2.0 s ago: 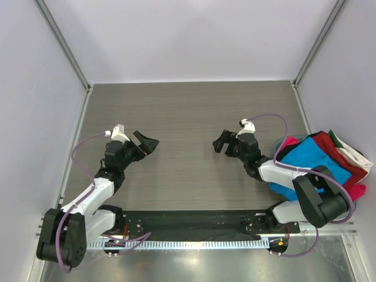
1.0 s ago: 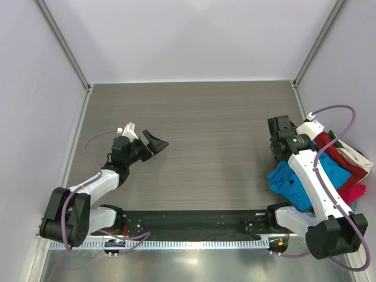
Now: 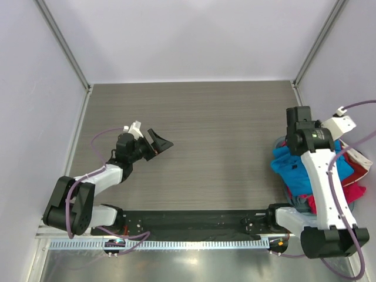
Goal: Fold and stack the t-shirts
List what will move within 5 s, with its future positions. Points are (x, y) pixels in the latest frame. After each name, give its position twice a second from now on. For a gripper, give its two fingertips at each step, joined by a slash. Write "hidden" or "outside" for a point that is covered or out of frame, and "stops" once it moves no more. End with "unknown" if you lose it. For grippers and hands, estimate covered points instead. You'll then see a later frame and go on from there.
blue t-shirt: (310, 167) (302, 136) (306, 150) (291, 172) (288, 170) (278, 156) (248, 117) (192, 90) (194, 132) stops
dark red t-shirt: (335, 162) (313, 131) (308, 133) (301, 157) (300, 162) (299, 163) (297, 166) stops
cream and green t-shirt: (347, 156) (323, 168) (328, 164) (338, 161) stops
robot's left gripper: (162, 150)/(172, 143) (162, 151)/(172, 144) (163, 152)/(173, 145) (164, 151)/(173, 144) (164, 151)/(174, 144) (164, 151)/(174, 145) (164, 151)/(174, 145) (145, 142)/(158, 136) (149, 149)/(162, 143) (162, 150)/(175, 146) (173, 150)/(186, 148)
robot's right gripper: (317, 145)/(317, 145) (322, 114)/(322, 114) (338, 130)/(339, 130) (312, 139)/(318, 147) (291, 151)/(298, 159) (301, 140)/(301, 140) (271, 69)/(271, 69) (208, 50)/(208, 50) (228, 115)/(243, 121) (263, 143)/(277, 151) (285, 144)/(296, 156)

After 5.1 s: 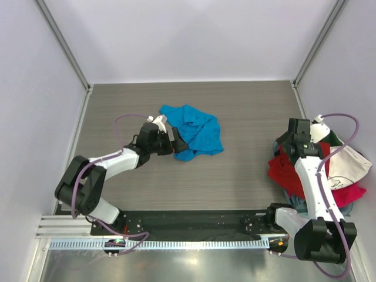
blue t-shirt: (194, 132) (194, 132) (194, 132) (194, 132) (194, 132) (194, 134) (194, 137) (194, 137) (194, 139) (193, 141) (194, 142)
robot's left gripper: (175, 149)/(188, 146) (176, 149)/(192, 150) (157, 149)/(174, 147) (157, 149)/(173, 147) (164, 149)/(178, 148) (178, 150)/(191, 152) (173, 158)/(185, 157) (175, 156)/(184, 155) (179, 153)/(179, 153) (174, 156)/(174, 156) (176, 158)/(176, 158)
robot's right gripper: (285, 142)/(296, 154) (254, 123)/(267, 131) (210, 142)/(217, 141) (192, 145)/(199, 144) (205, 140)/(205, 140) (209, 148)/(209, 148) (210, 158)/(216, 157) (195, 149)/(201, 147) (208, 164)/(213, 163) (200, 160)/(207, 158) (189, 166)/(196, 164)

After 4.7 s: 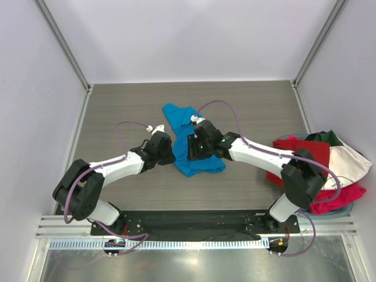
blue t-shirt: (193, 142) (194, 142) (194, 143) (193, 143) (194, 143) (194, 143) (194, 143) (208, 124) (227, 94) (213, 97) (185, 141)
robot's left gripper: (175, 158)/(175, 158) (179, 158)/(179, 158) (179, 160)/(179, 160) (176, 160)/(176, 160) (178, 161)/(178, 161) (179, 161)/(179, 161) (174, 159)/(174, 159) (170, 139)/(170, 139) (200, 45)/(200, 45) (149, 68)/(149, 68) (130, 87)/(132, 83)
robot's right gripper: (188, 157)/(195, 156) (190, 166)/(197, 164) (198, 160)/(198, 160) (200, 154)/(205, 153) (191, 167)/(199, 165) (193, 166)/(194, 166) (210, 147)/(210, 147) (247, 115)/(247, 115) (311, 34)/(311, 34) (222, 71)/(222, 71) (140, 151)/(146, 147)

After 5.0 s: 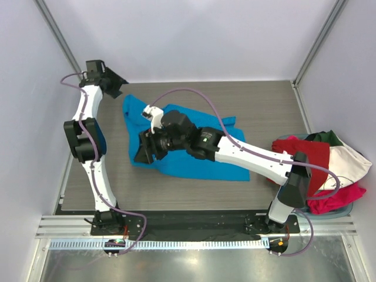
robot's left gripper: (124, 91)/(128, 82) (114, 109)/(123, 92) (125, 129)/(136, 116) (129, 136)/(138, 127) (130, 132)/(137, 127) (137, 131)/(137, 131) (126, 126)/(126, 126) (117, 128)/(124, 117) (101, 138)/(108, 121) (123, 141)/(135, 127) (128, 147)/(145, 137)
robot's right gripper: (136, 157)/(145, 150) (192, 126)/(203, 125) (223, 116)/(238, 120) (222, 118)/(234, 121) (234, 109)/(234, 109) (236, 101)/(236, 101) (252, 90)/(252, 90) (242, 91)/(248, 96) (219, 95)/(236, 101) (224, 128)/(241, 133) (225, 138)/(239, 141)

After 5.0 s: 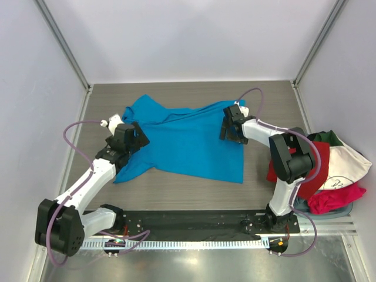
blue t-shirt: (184, 140) (192, 134) (196, 132) (196, 132) (195, 132) (193, 133) (192, 133) (192, 133) (192, 133) (190, 135) (190, 136)
robot's left gripper: (129, 147)/(145, 137) (130, 151)/(146, 142) (143, 144)/(156, 140) (147, 148)/(149, 147) (131, 155)/(131, 155) (121, 164)/(134, 153) (138, 177)/(149, 169) (141, 182)/(153, 174) (139, 176)/(150, 167) stops
robot's right gripper: (225, 139)/(239, 141) (240, 119)/(245, 121) (235, 126)/(246, 129) (233, 142)/(244, 145) (232, 140)/(243, 144) (230, 142)/(240, 145) (205, 143)/(213, 143) (174, 158)/(181, 156) (166, 166)/(172, 164) (172, 179)/(177, 176) (176, 180)/(181, 178)

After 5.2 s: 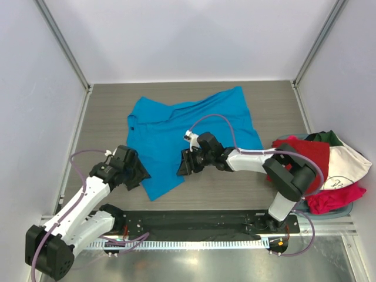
blue t-shirt: (190, 136) (190, 136) (190, 136) (190, 136) (190, 134) (190, 133) (190, 133) (190, 132) (192, 125) (193, 121) (192, 120)
robot's left gripper: (141, 183)/(150, 176) (150, 200)/(160, 193) (150, 197)/(157, 192) (155, 194)/(155, 194) (144, 175)/(144, 175) (135, 164)/(135, 164) (136, 166)/(136, 166) (137, 164)/(137, 164) (136, 141)/(136, 141) (135, 126)/(135, 126) (134, 119)/(134, 119)
robot's right gripper: (178, 174)/(183, 171) (213, 150)/(221, 151) (231, 148)/(240, 150) (249, 148)/(258, 152) (257, 149)/(266, 155) (256, 151)/(264, 156) (259, 150)/(265, 154) (264, 148)/(264, 148) (259, 133)/(259, 133) (256, 121)/(256, 121) (255, 117)/(255, 117)

